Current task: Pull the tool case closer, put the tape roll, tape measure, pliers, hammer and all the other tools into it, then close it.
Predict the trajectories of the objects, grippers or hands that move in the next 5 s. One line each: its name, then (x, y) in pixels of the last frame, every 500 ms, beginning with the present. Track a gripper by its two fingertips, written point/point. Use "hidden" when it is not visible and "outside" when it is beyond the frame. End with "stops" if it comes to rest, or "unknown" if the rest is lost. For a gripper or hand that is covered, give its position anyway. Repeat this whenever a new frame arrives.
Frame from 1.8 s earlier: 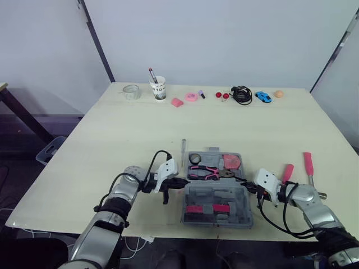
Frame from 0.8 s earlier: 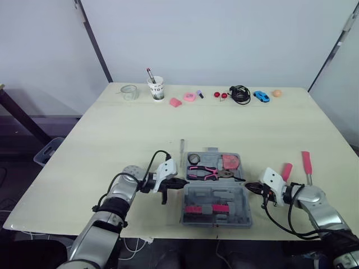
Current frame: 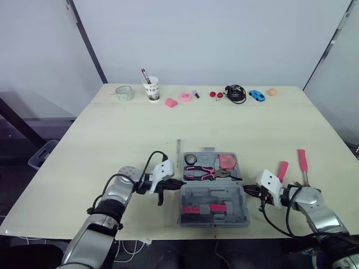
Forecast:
left gripper: (186, 182)/(186, 184) (168, 184)/(170, 187) (137, 174)/(146, 180) (108, 187)/(127, 195) (112, 181)/(130, 189) (119, 170)/(137, 178) (139, 156)/(159, 160) (156, 146)/(176, 146) (168, 144)/(183, 143) (170, 145)/(184, 145) (173, 147)/(185, 146)
right gripper: (242, 187)/(243, 186) (259, 184)/(260, 183) (293, 191)/(300, 188) (316, 217)/(339, 210) (309, 212)/(332, 203) (295, 209)/(315, 196) (277, 201)/(292, 183) (266, 198)/(281, 178) (262, 189)/(277, 169) stops

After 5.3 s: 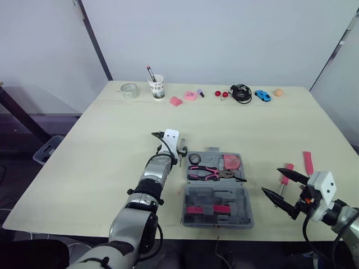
clear tester screwdriver: (181, 152) (173, 156) (165, 160) (156, 164) (147, 178) (146, 188) (149, 190) stops
left gripper: (174, 147)/(186, 147) (168, 152)/(177, 152) (162, 156)/(167, 156) (155, 160)/(158, 160) (146, 173)/(149, 173) (145, 183)/(149, 183) (139, 184)/(155, 184) (141, 162)/(157, 175) (150, 166)/(142, 189) (156, 173)/(138, 186) (159, 179)/(140, 181)
right gripper: (261, 188)/(277, 169) (261, 189)/(276, 169) (261, 190)/(275, 170) (261, 191)/(275, 171) (260, 199)/(270, 176) (259, 208)/(266, 181) (258, 207)/(265, 180) (255, 206)/(262, 179) (251, 205)/(254, 176) stops

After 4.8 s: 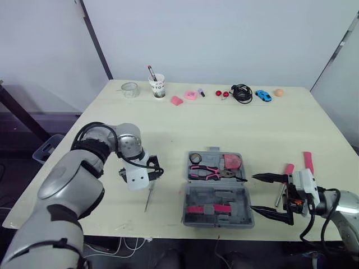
clear tester screwdriver: (150, 191) (150, 191) (153, 189) (151, 179) (147, 164) (140, 170) (136, 182) (141, 187) (144, 188) stops
left gripper: (159, 177)/(137, 180) (160, 183)/(144, 183) (155, 183)/(151, 183) (150, 172)/(147, 174) (140, 164)/(140, 166) (137, 171)/(140, 173) (135, 182)/(138, 183) (137, 185)/(146, 187) (137, 185)/(152, 187) (140, 185)/(149, 186) (142, 185)/(147, 186)
right gripper: (250, 207)/(252, 177) (250, 206)/(252, 177) (249, 203)/(253, 174) (248, 205)/(252, 176) (247, 205)/(251, 176) (246, 205)/(250, 176) (244, 201)/(248, 172) stops

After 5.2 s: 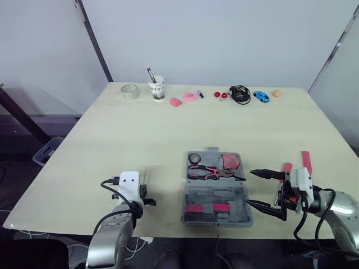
clear tester screwdriver: (144, 188) (153, 180) (171, 176) (200, 180) (208, 184) (211, 188) (210, 188) stops
left gripper: (142, 186)/(146, 186) (156, 175)/(159, 177) (175, 171)/(177, 174) (200, 178)/(201, 181) (209, 183)/(209, 186) (213, 187)/(213, 189) (212, 187)/(212, 190) (212, 189)/(212, 191) (213, 189)/(213, 193) (214, 189)/(214, 194) (215, 188)/(215, 195)
right gripper: (245, 201)/(250, 172) (246, 201)/(250, 172) (248, 201)/(252, 172) (253, 200)/(258, 173) stops

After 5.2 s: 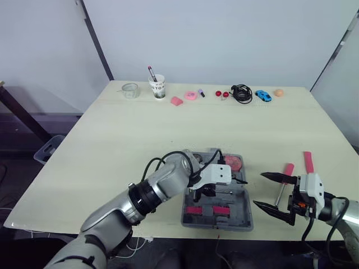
left gripper: (215, 188)/(215, 196) (220, 165)/(220, 173) (213, 180)/(213, 182) (210, 187)/(210, 188) (210, 190)/(210, 192) (203, 186)/(204, 189) (170, 181)/(178, 190) (144, 176)/(156, 190) (144, 171)/(156, 187) (155, 164)/(163, 184) (175, 156)/(179, 183)
right gripper: (252, 201)/(260, 174) (252, 200)/(260, 173) (252, 200)/(259, 173) (252, 198)/(260, 172) (253, 201)/(261, 174) (258, 202)/(267, 178) (277, 204)/(291, 186) (294, 205)/(313, 191) (305, 197)/(326, 188) (308, 186)/(331, 181) (303, 175)/(322, 174)

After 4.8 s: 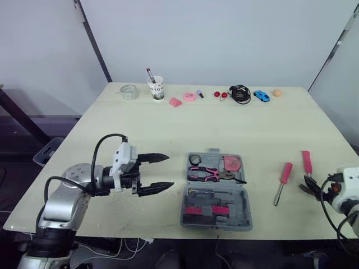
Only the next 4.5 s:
pink-handled claw hammer: (308, 174) (308, 174) (308, 174) (307, 173) (309, 165) (277, 169) (229, 185) (220, 199) (215, 200) (214, 201)
left gripper: (169, 157)/(174, 183) (184, 153)/(185, 181) (188, 152)/(188, 182) (189, 152)/(190, 182) (189, 153)/(189, 185) (182, 159)/(180, 190) (170, 167)/(166, 198) (161, 176)/(157, 207) stops
right gripper: (304, 176)/(325, 175) (301, 174)/(318, 173) (300, 174)/(313, 174) (303, 176)/(310, 175) (308, 170)/(312, 170) (278, 175)/(282, 172) (233, 189)/(236, 184) (224, 201)/(225, 197) (219, 202)/(219, 197) (220, 205)/(221, 197)

